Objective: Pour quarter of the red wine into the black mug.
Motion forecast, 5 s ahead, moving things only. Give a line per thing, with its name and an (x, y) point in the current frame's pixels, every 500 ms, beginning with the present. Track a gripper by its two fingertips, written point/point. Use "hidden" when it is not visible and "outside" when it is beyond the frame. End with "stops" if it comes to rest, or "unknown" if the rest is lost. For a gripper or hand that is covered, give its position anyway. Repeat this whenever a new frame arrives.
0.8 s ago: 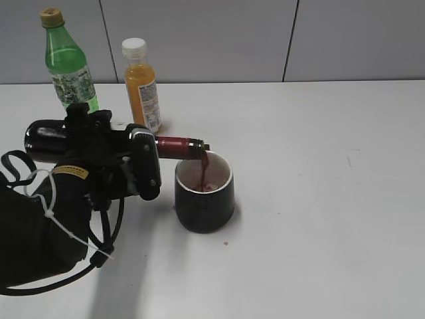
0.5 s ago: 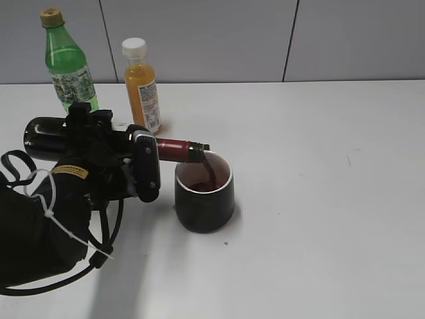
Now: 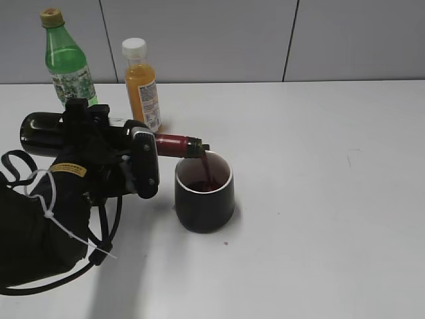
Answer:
red wine bottle: (106, 138) (106, 138) (121, 142) (130, 135) (125, 109) (123, 89) (144, 85) (166, 84) (168, 101) stops
robot's left gripper: (102, 111)/(105, 144) (102, 111)/(105, 145) (112, 118)/(125, 150) (117, 117)/(143, 145) (109, 99)/(144, 116) (123, 91)/(152, 105) (153, 83)/(177, 99) (173, 83)/(196, 98) (174, 98)/(196, 113) (174, 101)/(195, 116) (174, 96)/(197, 110)

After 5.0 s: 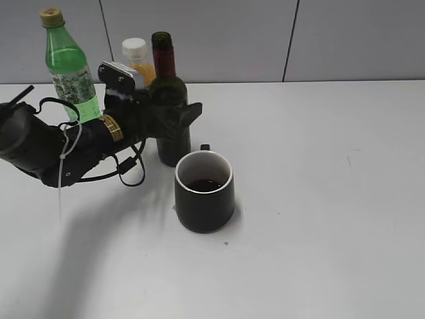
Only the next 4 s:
robot's left gripper: (174, 91)/(198, 106) (171, 65)/(198, 81) outside/(189, 16) outside outside/(21, 31) outside outside outside outside

